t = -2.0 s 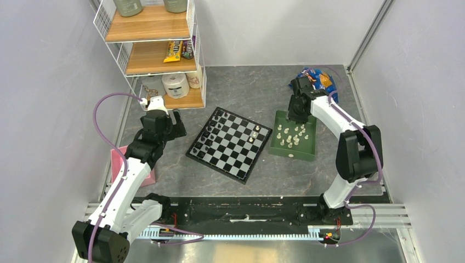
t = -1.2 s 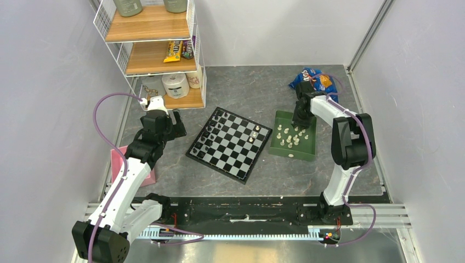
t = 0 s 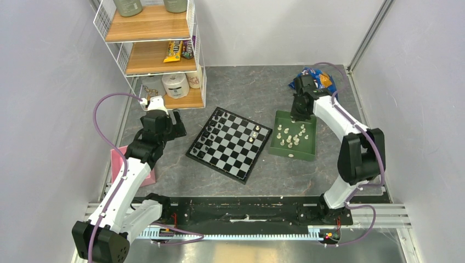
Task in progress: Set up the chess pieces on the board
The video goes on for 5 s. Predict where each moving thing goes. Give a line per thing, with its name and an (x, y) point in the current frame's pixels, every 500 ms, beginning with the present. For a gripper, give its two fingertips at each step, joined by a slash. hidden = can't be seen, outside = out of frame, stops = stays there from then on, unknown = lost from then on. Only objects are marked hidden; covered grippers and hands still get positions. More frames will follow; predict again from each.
white pawn: (294, 121) hidden hidden (248, 145) stops
robot's right gripper: (294, 120)/(294, 120) (253, 136)/(253, 136) (248, 145)/(248, 145) (247, 144)/(247, 144) (248, 144)/(248, 144) (247, 144)/(249, 144) (245, 138)/(250, 137) (292, 121)/(297, 122) (302, 122)/(306, 124) stops

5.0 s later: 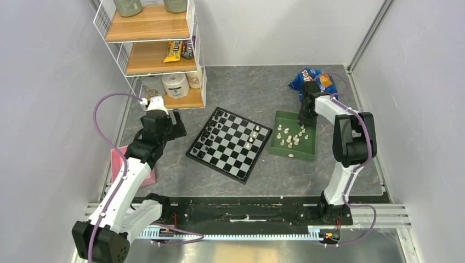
white pawn: (302, 126) (302, 126) (302, 123) (301, 119) hidden hidden hidden (244, 151) stops
robot's right gripper: (302, 125)/(305, 126) (303, 125)/(305, 126) (304, 124)/(304, 124) (290, 117)/(290, 117) (251, 136)/(251, 136) (243, 151)/(243, 151) (245, 151)/(245, 151) (245, 149)/(245, 149) (242, 150)/(245, 149) (247, 130)/(256, 129) (297, 125)/(304, 128)

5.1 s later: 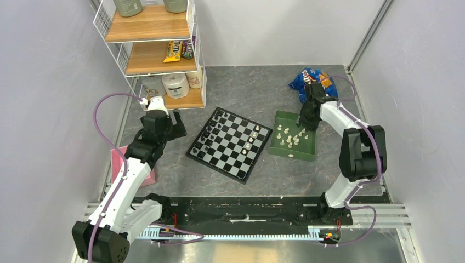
white pawn: (304, 131) (304, 131) (304, 131) (303, 125) hidden hidden hidden hidden (241, 158) stops
robot's right gripper: (299, 126)/(306, 129) (302, 128)/(306, 130) (305, 128)/(305, 129) (305, 127)/(305, 127) (286, 115)/(286, 115) (249, 140)/(249, 140) (242, 154)/(242, 154) stops

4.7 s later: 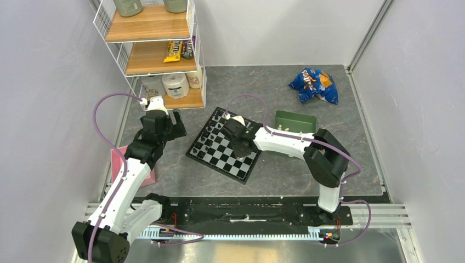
robot's right gripper: (241, 155)/(241, 155) (240, 155)/(241, 155) (238, 150)/(243, 148) (284, 121)/(289, 122) (300, 129)/(304, 130) (300, 133)/(303, 134) (300, 133)/(302, 134) (301, 132)/(301, 132) (302, 128)/(302, 128) (299, 124)/(306, 126) (299, 129)/(304, 131)

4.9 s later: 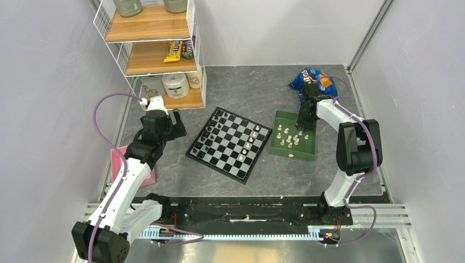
white pawn: (300, 134) (300, 134) (300, 134) (298, 124) hidden hidden (238, 163) stops
robot's right gripper: (299, 129)/(304, 130) (299, 131)/(302, 132) (301, 132)/(301, 132) (301, 124)/(301, 124) (266, 125)/(266, 125) (240, 156)/(240, 156) (239, 161)/(239, 161) (238, 161)/(238, 161) (237, 162)/(239, 161) (224, 152)/(242, 145) (257, 116)/(278, 115)

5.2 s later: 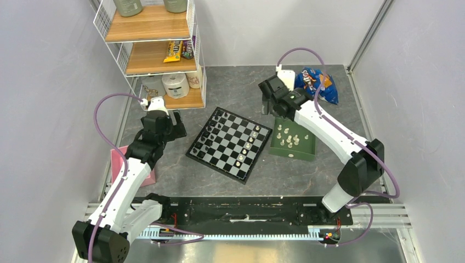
robot's right gripper: (271, 109)/(292, 111) (293, 104)/(314, 109) (297, 112)/(317, 117) (295, 121)/(314, 127) (296, 128)/(306, 131) (302, 131)/(308, 133) (305, 133)/(310, 134) (306, 134)/(309, 136) (308, 135)/(309, 136) (308, 135)/(308, 135) (306, 128)/(306, 128)

